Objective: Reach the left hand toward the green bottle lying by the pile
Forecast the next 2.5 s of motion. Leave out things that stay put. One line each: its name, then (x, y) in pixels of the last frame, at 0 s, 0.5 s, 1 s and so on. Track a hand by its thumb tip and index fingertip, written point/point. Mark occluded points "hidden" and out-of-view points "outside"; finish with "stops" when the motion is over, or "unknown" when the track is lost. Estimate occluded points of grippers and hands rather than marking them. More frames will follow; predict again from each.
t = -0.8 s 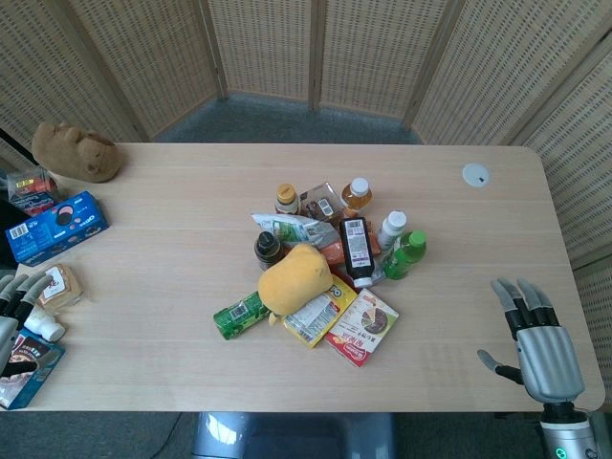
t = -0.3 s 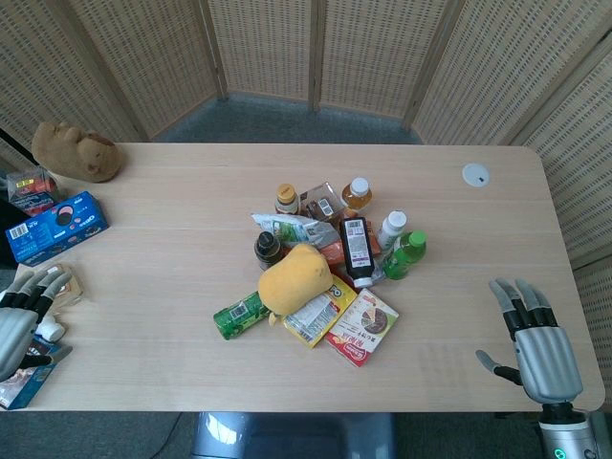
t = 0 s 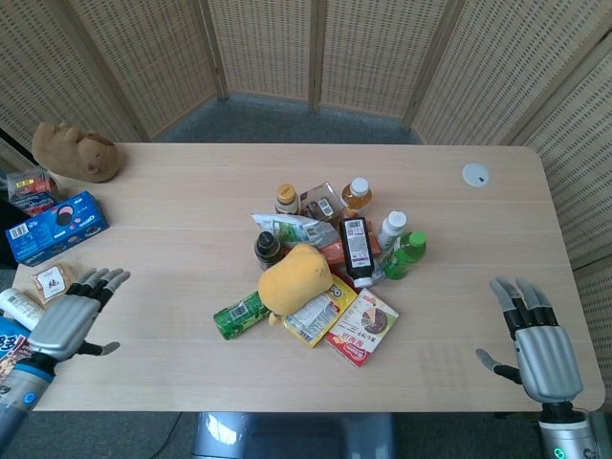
yellow plush toy: (295, 280) (295, 280) (295, 280) (295, 280) (301, 277) (307, 274)
left robot hand: (119, 344)/(129, 273) (188, 353)/(203, 288) (222, 350)/(236, 287) (233, 344)/(246, 284) (236, 336)/(247, 283) (238, 328)/(246, 283)

